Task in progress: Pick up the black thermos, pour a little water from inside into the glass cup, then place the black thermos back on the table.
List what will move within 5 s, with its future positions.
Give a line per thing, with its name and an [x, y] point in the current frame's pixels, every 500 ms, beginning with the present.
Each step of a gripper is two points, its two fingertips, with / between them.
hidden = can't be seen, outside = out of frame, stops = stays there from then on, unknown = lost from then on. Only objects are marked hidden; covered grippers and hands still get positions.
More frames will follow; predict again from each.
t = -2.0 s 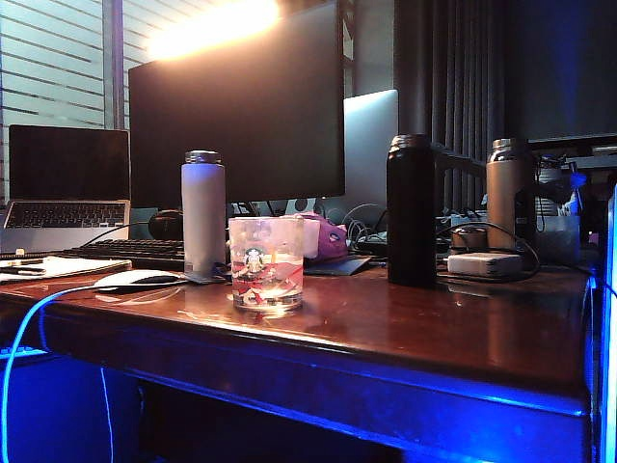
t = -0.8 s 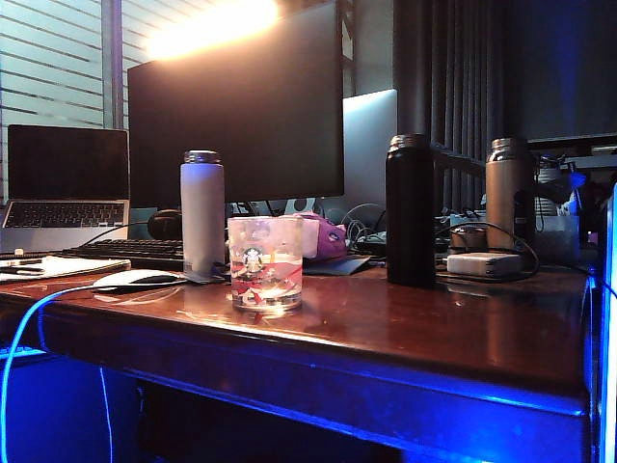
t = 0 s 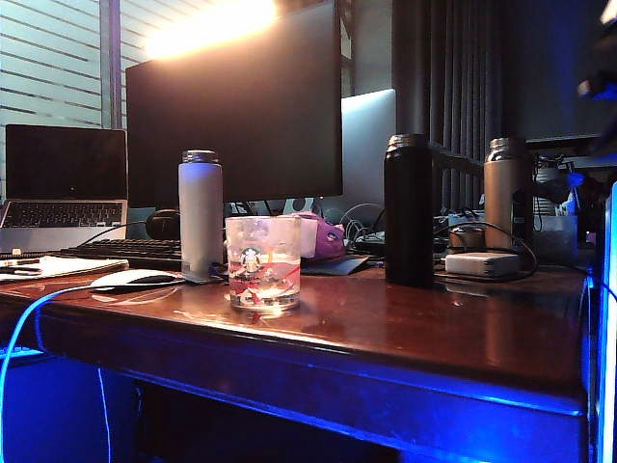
black thermos: [411, 210] [411, 210] [411, 210] [411, 210] [411, 210] [411, 210] [413, 200] [421, 166] [376, 164] [348, 182] [352, 219]
robot's right gripper: [593, 147]/[597, 148] [486, 140]/[551, 155] [417, 200]/[479, 200] [389, 201]/[444, 200] [376, 211]/[429, 211] [372, 213]/[423, 213] [378, 219]/[415, 218] [386, 187]/[425, 185] [340, 165]/[380, 157] [317, 202]/[353, 181] [325, 248]/[351, 215]

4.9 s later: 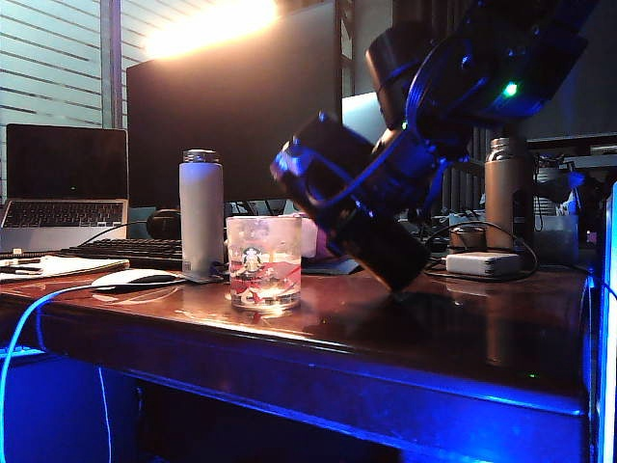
black thermos: [350, 217] [362, 226] [361, 218] [344, 199] [332, 185] [343, 184] [344, 183] [344, 183] [342, 177] [341, 170] [347, 146]
robot's right gripper: [324, 243]/[351, 211] [340, 258]/[360, 220] [342, 245]/[360, 205] [331, 221]/[349, 181] [318, 217]/[328, 173] [333, 217]/[336, 170] [340, 215]/[333, 168] [341, 212]/[330, 165] [339, 207]/[329, 160] [329, 208]/[329, 161] [305, 205]/[330, 170]

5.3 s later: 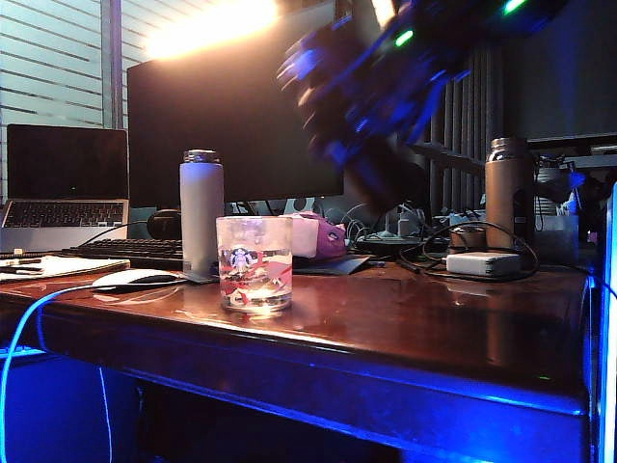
black thermos: [350, 132] [427, 118] [445, 151] [444, 186] [443, 198] [447, 206] stops
robot's right gripper: [322, 156]/[360, 134] [385, 116]/[433, 111] [415, 173]/[461, 173] [404, 199]/[448, 200] [401, 214]/[444, 215] [395, 206]/[455, 209] [403, 191]/[463, 194] [404, 177]/[465, 181] [410, 176]/[471, 181] [444, 147]/[511, 153] [556, 105]/[560, 105]

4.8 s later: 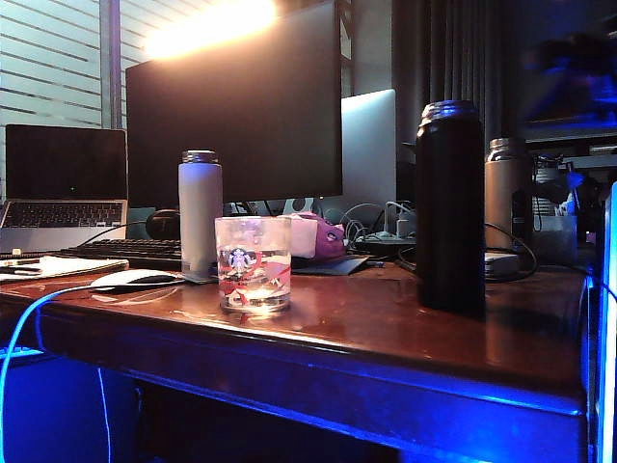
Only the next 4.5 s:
robot's left gripper: outside outside outside outside outside outside [52, 0]/[52, 0] outside outside outside
robot's right gripper: [511, 114]/[526, 116] outside outside outside stops

